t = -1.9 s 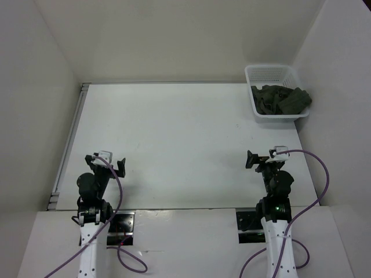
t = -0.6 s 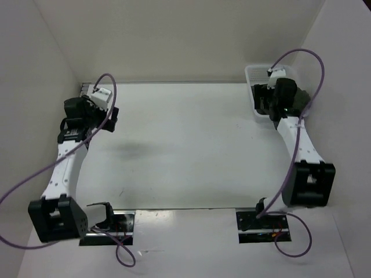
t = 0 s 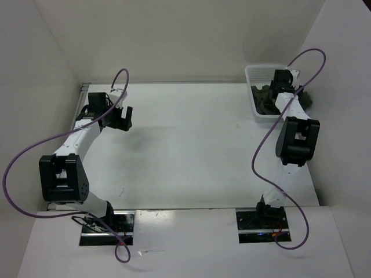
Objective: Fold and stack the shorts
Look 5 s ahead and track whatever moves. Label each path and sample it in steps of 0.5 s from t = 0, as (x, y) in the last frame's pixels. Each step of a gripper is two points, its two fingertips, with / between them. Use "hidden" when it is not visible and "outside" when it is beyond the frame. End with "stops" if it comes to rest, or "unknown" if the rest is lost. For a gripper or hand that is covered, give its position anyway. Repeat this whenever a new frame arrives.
dark olive green shorts: (281, 100) (280, 100) (274, 90) (222, 68) (182, 68) (190, 81) (189, 73) (190, 84) (183, 110) (182, 115) (182, 115)
robot's left gripper: (115, 120)/(131, 125) (116, 117)/(132, 121) (116, 113)/(132, 117) (109, 92)/(127, 98) (99, 85)/(119, 90) (106, 85)/(124, 92) (108, 88)/(126, 94) (108, 87)/(126, 94) (118, 107)/(134, 112) (131, 113)/(145, 113) (138, 116)/(150, 116)
robot's right gripper: (277, 101)/(295, 105) (289, 108)/(289, 108) (293, 62)/(293, 62) outside (188, 19)/(188, 19) (193, 34)/(193, 34) (202, 13)/(202, 13) (156, 55)/(173, 58) (186, 87)/(205, 87) (205, 100)/(220, 102) (211, 91)/(226, 94)

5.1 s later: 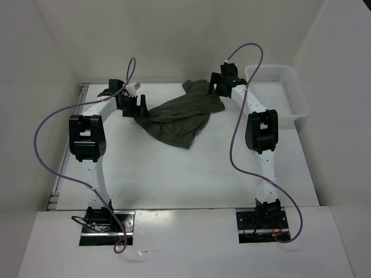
dark olive green shorts: (182, 115) (182, 115) (182, 115) (183, 115) (173, 87) (172, 68) (165, 140) (166, 120) (168, 74) (169, 116) (168, 133)
robot's left gripper: (138, 116)/(150, 116) (135, 117)/(148, 116) (135, 123)/(147, 123) (144, 119)/(145, 119) (135, 74)/(135, 74) (113, 61)/(113, 61) (119, 130)/(119, 130) (122, 90)/(122, 90) (115, 50)/(115, 50) (125, 132)/(125, 132) (128, 152)/(128, 152)
robot's right gripper: (211, 93)/(226, 95) (212, 102)/(226, 105) (210, 103)/(223, 106) (215, 105)/(216, 105) (215, 62)/(215, 62) (223, 42)/(223, 42) (228, 117)/(228, 117) (213, 76)/(213, 76) (219, 35)/(219, 35) (217, 123)/(217, 123) (214, 144)/(214, 144)

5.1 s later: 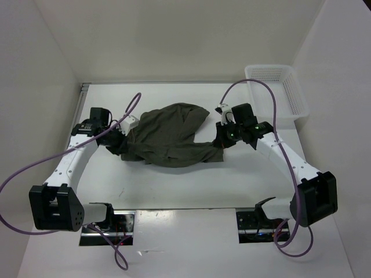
dark olive green shorts: (168, 137) (168, 146) (169, 149) (170, 149) (170, 149) (170, 149) (170, 149) (171, 149) (174, 148) stops
robot's left gripper: (127, 151)/(127, 151) (118, 161)/(121, 167) (112, 151)/(118, 163) (125, 152)/(132, 167) (132, 171)/(134, 188) (141, 133)/(147, 151) (114, 125)/(129, 128) (127, 127)/(133, 128) (131, 125)/(131, 125) (124, 123)/(135, 123) (124, 119)/(134, 118)
robot's right gripper: (214, 145)/(214, 145) (208, 164)/(215, 156) (199, 151)/(210, 142) (212, 142)/(225, 138) (224, 132)/(224, 132) (205, 107)/(217, 106) (200, 116)/(211, 118) (201, 120)/(201, 120) (221, 134)/(222, 135) (214, 109)/(226, 112) (202, 109)/(215, 110)

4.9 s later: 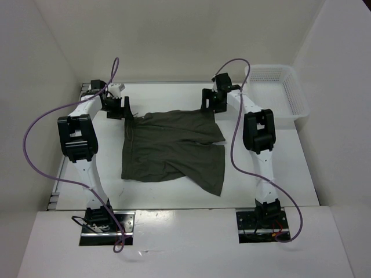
dark olive green shorts: (175, 148) (174, 145) (167, 133) stops
robot's left gripper: (122, 118)/(134, 118) (133, 123)/(133, 123) (130, 98)/(130, 98) (126, 101)/(126, 101) (124, 98)/(125, 99) (115, 98)/(130, 100) (113, 139)/(123, 139) (110, 154)/(122, 150) (115, 155)/(124, 152) (120, 153)/(122, 153) (122, 152)/(122, 152)
robot's right gripper: (202, 111)/(215, 112) (207, 108)/(207, 108) (207, 89)/(207, 89) (211, 96)/(211, 96) (207, 92)/(207, 92) (201, 88)/(216, 88) (195, 133)/(209, 130) (194, 169)/(206, 168) (191, 179)/(201, 178) (192, 182)/(203, 182) (201, 173)/(201, 173)

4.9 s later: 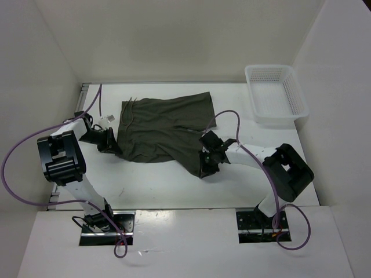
dark olive green shorts: (166, 131) (168, 128) (167, 131) (165, 132) (165, 132) (167, 129) (170, 117) (171, 110) (168, 103) (166, 104) (165, 104)
robot's left gripper: (122, 152)/(122, 152) (119, 151)/(119, 151) (120, 156)/(120, 156) (116, 161)/(125, 163) (118, 163)/(129, 165) (127, 163)/(127, 163) (127, 135)/(127, 135) (127, 114)/(127, 114) (122, 107)/(122, 107) (116, 107)/(124, 105) (103, 115)/(114, 111)
robot's right gripper: (200, 176)/(201, 176) (221, 152)/(221, 152) (217, 155)/(217, 155) (215, 152)/(215, 152) (214, 151)/(214, 151) (213, 138)/(213, 138) (204, 104)/(204, 104) (202, 85)/(202, 85) (202, 77)/(202, 77) (192, 77)/(206, 79) (192, 100)/(207, 101)

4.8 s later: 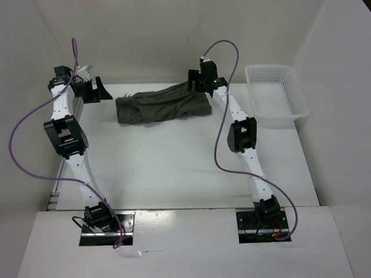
dark olive green shorts: (165, 104) (165, 104) (162, 105) (170, 135) (175, 155) (176, 156) (176, 156) (176, 156) (176, 156) (175, 152) (173, 144)
robot's left gripper: (102, 101)/(113, 98) (114, 120)/(125, 116) (122, 120)/(126, 119) (127, 138)/(127, 138) (115, 153)/(126, 153) (115, 125)/(127, 136) (129, 130)/(136, 143) (131, 141)/(133, 146) (132, 146)/(132, 146) (132, 144)/(132, 144) (126, 136)/(126, 136)
robot's right gripper: (188, 88)/(204, 89) (194, 104)/(210, 104) (199, 109)/(199, 109) (211, 134)/(211, 134) (215, 148)/(230, 145) (218, 139)/(231, 131) (212, 146)/(222, 134) (213, 145)/(219, 136) (215, 148)/(221, 138) (220, 144)/(220, 144) (219, 130)/(219, 130)

